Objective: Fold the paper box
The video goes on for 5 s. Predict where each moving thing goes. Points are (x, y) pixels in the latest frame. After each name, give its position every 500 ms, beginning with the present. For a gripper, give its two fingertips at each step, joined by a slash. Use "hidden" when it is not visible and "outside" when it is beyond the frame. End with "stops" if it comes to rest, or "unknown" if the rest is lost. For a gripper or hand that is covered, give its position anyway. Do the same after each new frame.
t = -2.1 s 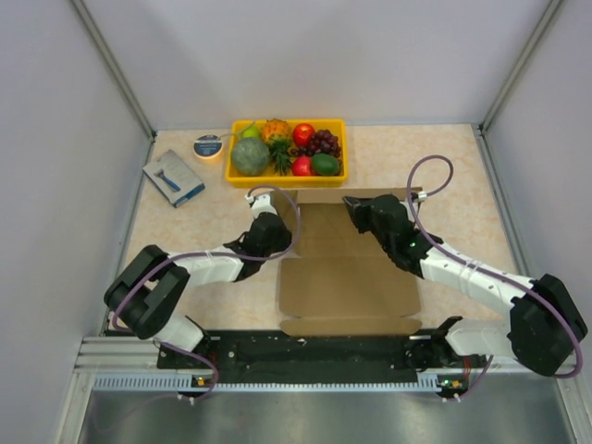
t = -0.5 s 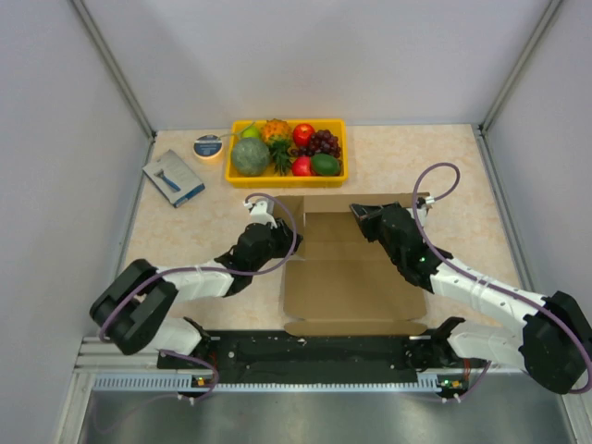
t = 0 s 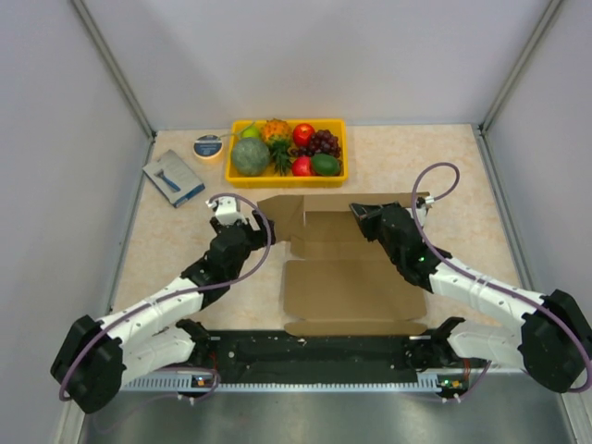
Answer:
brown cardboard box: (351, 261) (352, 261) (357, 263) (362, 264) (363, 265) (363, 265) (363, 265) (363, 265) (368, 262) stops
robot's left gripper: (245, 225)/(271, 221) (272, 222)/(272, 222) (295, 238)/(295, 238) (321, 247)/(321, 247) (319, 246)/(319, 246) (319, 249)/(319, 249) (319, 249)/(319, 249) (319, 249)/(319, 249) (309, 255)/(309, 255) (325, 249)/(325, 249) (324, 237)/(336, 240)
robot's right gripper: (353, 206)/(353, 206) (352, 205)/(352, 205) (354, 204)/(354, 204) (355, 206)/(355, 206) (336, 219)/(352, 225) (335, 218)/(359, 219) (343, 194)/(355, 218) (336, 195)/(340, 206) (342, 202)/(343, 203) stops

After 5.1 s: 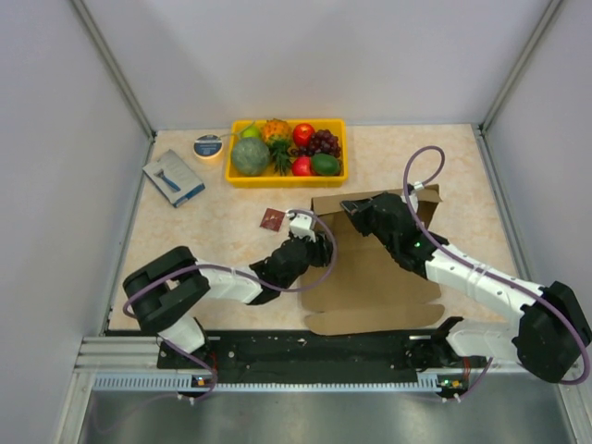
brown cardboard box: (372, 262) (369, 261) (368, 261) (369, 258) (368, 250) (366, 243) (364, 240) (362, 239) stops
robot's left gripper: (320, 237)/(334, 241) (296, 235)/(305, 236) (278, 227)/(307, 232) (308, 223)/(322, 230) (308, 217)/(315, 218) (292, 215)/(315, 218) (292, 203)/(315, 209) (301, 205)/(320, 215) (299, 204)/(315, 212) (297, 199)/(313, 206) (304, 188)/(315, 190)
robot's right gripper: (344, 204)/(344, 204) (344, 203)/(344, 204) (344, 203)/(344, 203) (343, 203)/(343, 204) (342, 201)/(343, 202) (340, 199)/(341, 199) (337, 189)/(338, 190) (337, 187)/(338, 189) (333, 186)/(339, 199) (331, 186)/(332, 189) (332, 186)/(332, 187)

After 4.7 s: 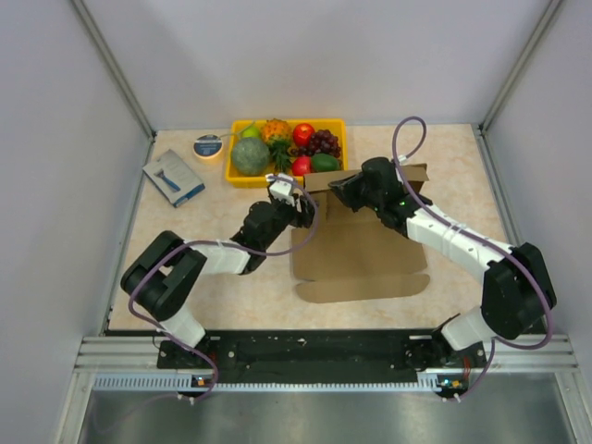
brown cardboard box: (361, 236) (358, 238) (356, 239) (359, 230) (354, 227) (352, 228) (348, 230) (348, 233) (346, 236) stops
robot's left gripper: (299, 195)/(318, 202) (305, 186)/(306, 186) (300, 186)/(308, 187) (309, 179)/(309, 179) (293, 190)/(299, 190) (295, 190)/(295, 190) (293, 190)/(294, 190) (290, 192)/(294, 192) (293, 191)/(294, 190) (270, 202)/(288, 200) (285, 196)/(292, 195)
robot's right gripper: (331, 185)/(332, 188) (330, 186)/(331, 187) (331, 187)/(331, 188) (336, 181)/(337, 182) (334, 187)/(336, 193) (344, 173)/(358, 198) (342, 165)/(344, 173) (343, 172)/(343, 172) (343, 170)/(343, 170) (338, 177)/(338, 177) (342, 175)/(342, 175)

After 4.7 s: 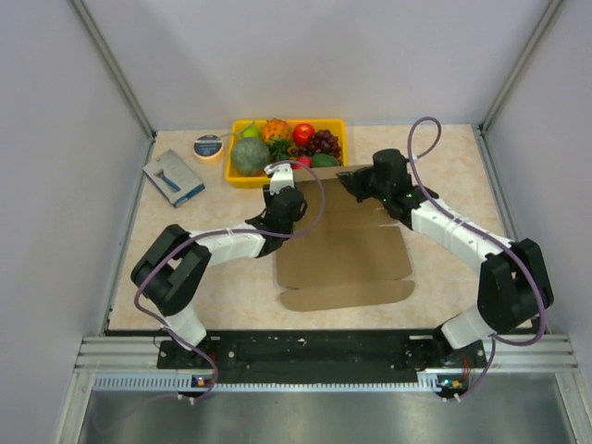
robot's left gripper: (277, 199)/(289, 198) (291, 195)/(291, 195) (263, 214)/(290, 212) (247, 186)/(275, 182) (279, 206)/(300, 202) (284, 210)/(296, 208) (278, 217)/(296, 215) (288, 170)/(314, 180) (320, 181)/(343, 199) (311, 182)/(335, 199) (260, 197)/(291, 200)
robot's right gripper: (339, 176)/(339, 176) (342, 175)/(342, 175) (338, 179)/(338, 179) (340, 188)/(340, 190) (340, 192)/(343, 198) (361, 188)/(383, 198) (393, 178)/(421, 182) (396, 206)/(422, 206) (398, 195)/(420, 197) (416, 188)/(438, 193) (423, 189)/(445, 197)

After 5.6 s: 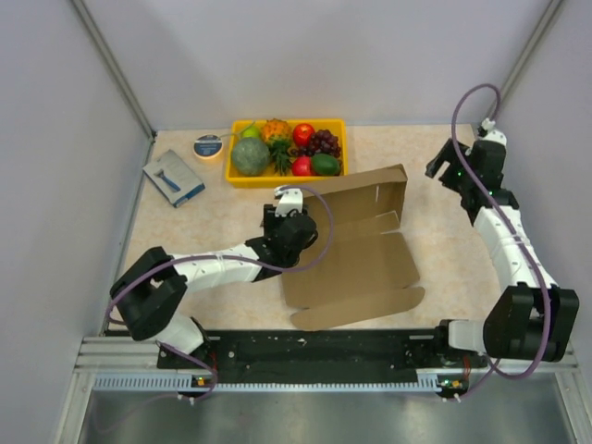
brown cardboard box: (349, 248) (344, 247) (339, 246) stops
robot's left gripper: (275, 218)/(294, 218) (280, 216)/(285, 216) (280, 212)/(280, 212) (279, 215)/(279, 215) (278, 215)/(279, 215) (281, 215)/(281, 215) (279, 216)/(279, 216) (278, 219)/(278, 219) stops
robot's right gripper: (430, 166)/(454, 177) (403, 165)/(413, 168) (391, 169)/(393, 169) (378, 180)/(378, 181) (366, 173)/(380, 181) (364, 177)/(380, 184) (366, 179)/(366, 179) (372, 175)/(384, 186) (379, 216)/(401, 217) (403, 204)/(410, 206) (384, 216)/(392, 220)

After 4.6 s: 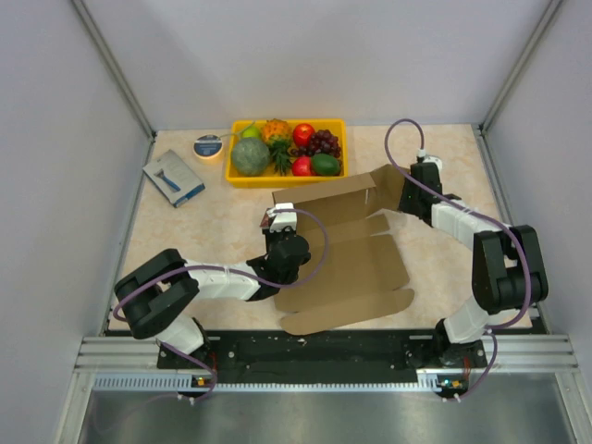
brown cardboard box: (339, 250) (339, 250) (339, 250) (338, 251) (338, 251) (338, 251) (338, 251) (336, 253) (330, 257) (326, 259) (322, 261)
robot's left gripper: (277, 222)/(278, 222) (277, 222)/(277, 222) (277, 222)/(277, 222) (276, 222)/(277, 222) (277, 223)/(277, 223) (277, 223)/(277, 223) (277, 223)/(277, 223) (277, 223)/(277, 223) (275, 223)/(276, 223) (265, 231)/(281, 230) (262, 232)/(286, 236)
robot's right gripper: (403, 204)/(409, 205) (381, 218)/(386, 221) (378, 217)/(389, 222) (372, 214)/(375, 216) (356, 224)/(359, 226) (384, 214)/(399, 221) (390, 201)/(402, 203) (391, 216)/(391, 216) (371, 229)/(371, 229) (360, 233)/(360, 233) (362, 230)/(362, 230)

